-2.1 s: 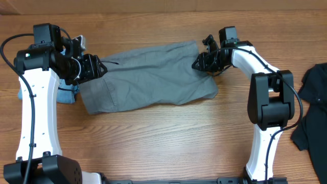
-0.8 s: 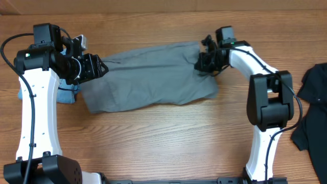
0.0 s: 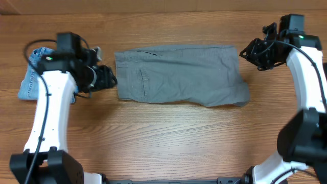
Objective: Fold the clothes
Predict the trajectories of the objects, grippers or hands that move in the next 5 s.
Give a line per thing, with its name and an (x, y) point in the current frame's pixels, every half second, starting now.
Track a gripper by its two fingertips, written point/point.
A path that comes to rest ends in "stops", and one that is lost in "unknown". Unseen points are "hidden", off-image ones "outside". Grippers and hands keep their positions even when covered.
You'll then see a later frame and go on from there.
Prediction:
grey shorts: (182, 75) (182, 75) (179, 78) (160, 91) (157, 93) (167, 89) (174, 90) stops
robot's left gripper: (104, 86)/(117, 83) (114, 93)/(125, 91) (126, 103)/(126, 103) (93, 109)/(93, 109) (90, 111)/(92, 111) (84, 112)/(88, 112) (103, 87)/(105, 87) (136, 86)/(136, 86) (133, 93)/(133, 93) (135, 71)/(137, 71) (137, 68)/(139, 68)
robot's right gripper: (240, 55)/(246, 59) (215, 62)/(222, 64) (213, 64)/(220, 66) (202, 67)/(206, 68) (196, 85)/(197, 85) (210, 79)/(211, 80) (218, 77)/(221, 78) (176, 78)/(178, 78) (191, 62)/(191, 63) (215, 68)/(217, 70) (228, 96)/(235, 101)

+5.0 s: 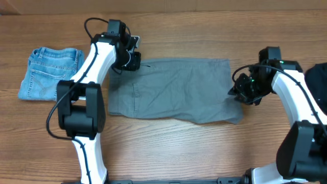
grey shorts: (174, 90) (174, 90) (174, 90) (173, 90) (175, 81) stops
robot's left gripper: (137, 67)/(139, 67) (138, 72)/(140, 72) (138, 72)/(140, 72) (138, 72)/(140, 72) (138, 72)/(141, 72) (138, 72)/(141, 72) (138, 73)/(141, 73) (138, 74)/(141, 74) stops
robot's right gripper: (228, 95)/(235, 100) (232, 119)/(232, 119) (247, 97)/(253, 101) (225, 115)/(227, 117) (242, 83)/(243, 84) (251, 82)/(261, 89) (226, 91)/(234, 96) (227, 78)/(228, 79) (226, 81)/(237, 90) (225, 74)/(225, 74) (231, 67)/(238, 73)

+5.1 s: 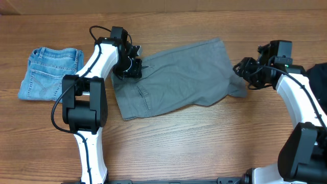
grey shorts: (176, 79) (176, 79) (176, 79) (178, 81) (180, 87) (181, 91) (185, 91) (192, 92) (177, 89) (147, 83) (156, 87)
robot's left gripper: (138, 76)/(141, 76) (137, 84)/(140, 83) (118, 79)/(123, 78) (124, 91)/(128, 90) (123, 89)/(128, 88) (110, 91)/(121, 86) (122, 98)/(132, 92) (138, 96)/(140, 95) (124, 93)/(124, 93) (105, 57)/(105, 57) (148, 65)/(149, 65)
robot's right gripper: (234, 69)/(243, 75) (232, 76)/(239, 82) (226, 72)/(230, 74) (218, 90)/(221, 92) (227, 110)/(228, 111) (218, 86)/(226, 89) (190, 94)/(197, 97) (188, 96)/(194, 99) (190, 99)/(195, 102) (189, 103)/(195, 106) (189, 104)/(195, 107)

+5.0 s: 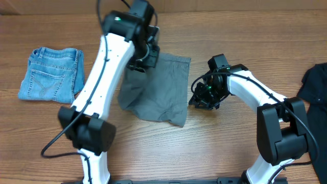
grey shorts: (156, 87) (157, 87) (157, 87) (156, 86) (157, 86) (157, 86) (158, 88) (159, 89) (160, 89) (163, 93) (169, 100)
robot's left gripper: (148, 65)/(149, 65) (169, 85)/(180, 88) (136, 61)/(146, 60) (131, 62)/(131, 62) (128, 62)/(133, 62) (138, 90)/(139, 90) (143, 106)/(143, 106) (137, 101)/(139, 101) (138, 85)/(141, 85) (139, 103)/(143, 103) (130, 106)/(130, 106)
robot's right gripper: (189, 104)/(195, 107) (191, 104)/(197, 107) (191, 101)/(199, 104) (162, 81)/(162, 81) (183, 114)/(183, 114) (174, 96)/(174, 96) (171, 115)/(171, 115) (185, 124)/(185, 124) (168, 90)/(168, 90) (175, 118)/(175, 118) (187, 127)/(188, 127)

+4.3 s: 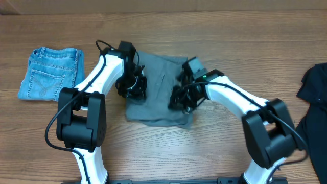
grey shorts: (160, 90) (167, 97) (173, 105) (174, 105) (176, 104) (177, 104) (175, 106) (170, 107) (168, 107) (167, 107) (164, 110)
robot's left gripper: (141, 98)/(145, 98) (134, 106)/(134, 106) (143, 79)/(143, 79) (158, 79)/(159, 79) (131, 83)/(131, 83) (142, 91)/(145, 90) (156, 120)/(156, 120) (134, 99)/(136, 99) (144, 94)/(144, 94) (153, 115)/(154, 115) (156, 82)/(158, 82)
robot's right gripper: (169, 108)/(169, 108) (183, 124)/(183, 124) (181, 99)/(181, 99) (178, 84)/(178, 84) (206, 90)/(206, 90) (208, 98)/(208, 98) (200, 124)/(202, 125) (206, 130)/(207, 131) (199, 98)/(199, 98) (195, 88)/(195, 88) (195, 115)/(195, 115)

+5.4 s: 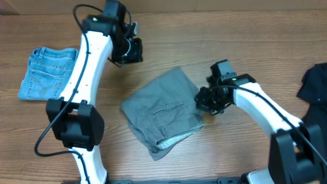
grey shorts: (163, 111) (166, 106) (168, 101) (169, 100) (169, 100) (169, 100) (165, 95) (141, 73) (118, 50) (84, 41) (50, 32)
robot's left gripper: (138, 63)/(141, 63) (148, 106)/(148, 106) (150, 98)/(151, 98) (140, 63)/(154, 62) (110, 85)/(127, 78) (133, 102)/(147, 95) (150, 104)/(160, 101) (152, 107)/(153, 107) (108, 45)/(109, 45) (48, 33)/(48, 32) (36, 25)/(36, 24)
robot's right gripper: (196, 105)/(196, 105) (185, 93)/(185, 93) (192, 103)/(192, 103) (193, 101)/(193, 101) (179, 103)/(179, 103) (180, 107)/(180, 107) (180, 107)/(180, 107) (185, 114)/(185, 114) (192, 87)/(192, 87) (192, 88)/(192, 88) (193, 90)/(193, 90)

